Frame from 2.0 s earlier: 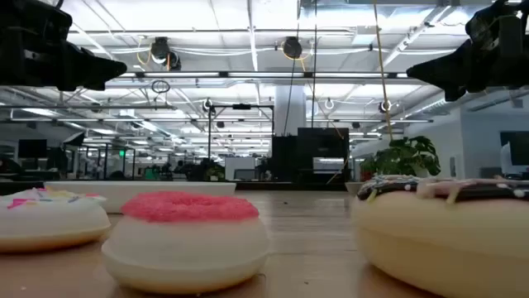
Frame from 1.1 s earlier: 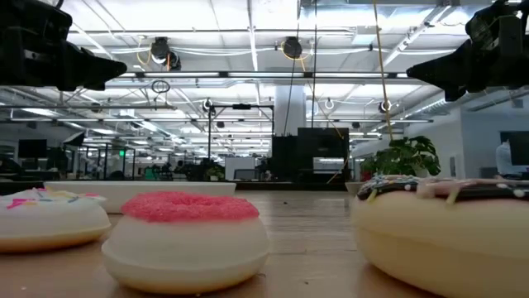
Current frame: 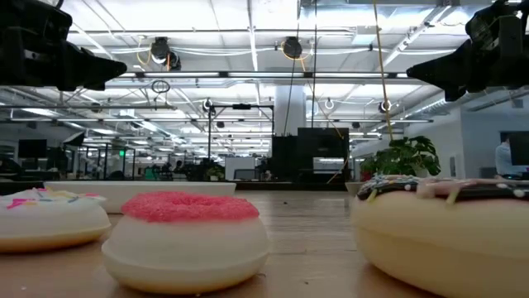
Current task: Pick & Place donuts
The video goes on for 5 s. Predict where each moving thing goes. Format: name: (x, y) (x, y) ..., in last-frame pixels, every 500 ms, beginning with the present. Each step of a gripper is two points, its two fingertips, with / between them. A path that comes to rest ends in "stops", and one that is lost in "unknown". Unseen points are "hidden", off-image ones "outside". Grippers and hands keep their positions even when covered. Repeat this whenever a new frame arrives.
robot's left gripper: (128, 67)/(126, 66) (128, 66)/(126, 66) (128, 66)/(126, 66) (128, 67)/(126, 66) (128, 67)/(126, 66) (128, 67)/(126, 66) (127, 44)/(125, 41) (133, 17)/(131, 14) outside (137, 25)/outside (89, 83)/outside

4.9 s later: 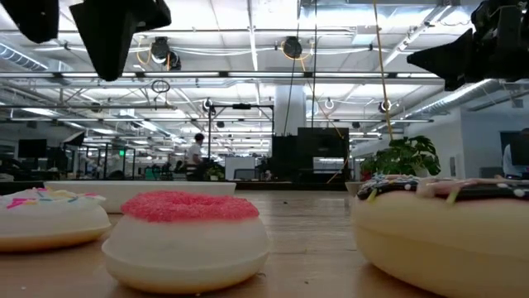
white donut with sprinkles: (45, 220) (45, 220) (45, 220) (45, 220) (45, 220) (45, 220) (81, 190) (141, 141) (201, 91) (192, 138) (173, 182)
robot's left gripper: (109, 81)/(33, 39) (108, 85)/(30, 11) (168, 125)/(67, 84) (127, 177)/(7, 176) (114, 214)/outside (104, 234)/outside (93, 231)/(34, 243) (146, 122)/(128, 115) (199, 82)/(194, 79) (163, 187)/(157, 188) (180, 191)/(175, 192)
robot's right gripper: (412, 61)/(412, 61) (412, 73)/(412, 73) (412, 69)/(412, 69) (411, 71)/(411, 71) (411, 71)/(411, 71) (411, 70)/(411, 70) stops

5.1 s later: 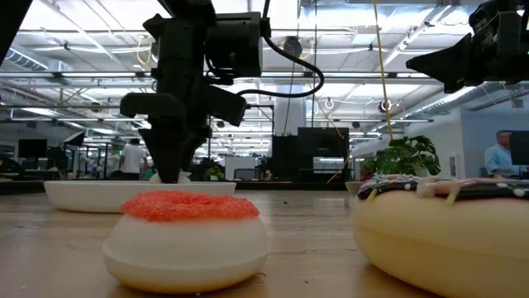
robot's left gripper: (179, 191)/(172, 193) (185, 188)/(170, 195) (180, 105)/(166, 99) outside outside (8, 59)/outside (16, 57)/outside outside outside outside outside

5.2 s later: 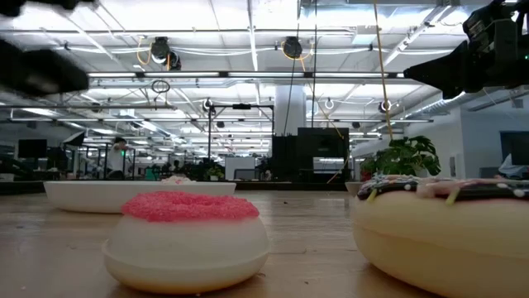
blue frosted donut: hidden (67, 7) (93, 37) (118, 76) (150, 142) (135, 167) (123, 174) (118, 185) (113, 190) stops
robot's left gripper: outside (81, 23)/(72, 13) (105, 56)/(101, 50) (123, 78)/(120, 75) (150, 153)/(147, 155) (119, 190)/(114, 192) (129, 188)/(121, 190) (134, 187)/(107, 192) (129, 131)/(101, 123) (59, 43)/(8, 12) outside

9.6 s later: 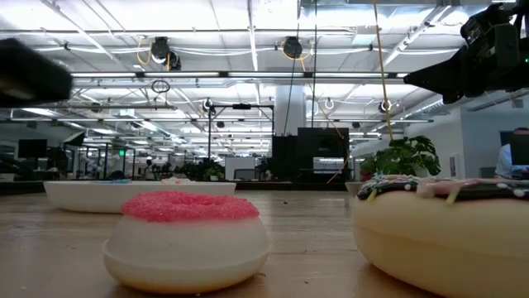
pale pink frosted donut: hidden hidden (150, 174) (152, 189) stops
donut with bright pink sugar topping: (187, 243) (187, 243) (187, 243) (187, 243) (187, 243) (187, 243) (187, 243) (187, 243) (185, 243) (183, 243) (179, 137)
robot's left gripper: outside (137, 106)/(126, 103) (157, 186)/(146, 187) (175, 195)/(143, 200) (236, 86)/(217, 67) (215, 11)/outside (266, 52)/(264, 51) (281, 63)/(198, 11) (282, 208)/(112, 243) (251, 251)/(125, 291) (194, 189)/(167, 187)

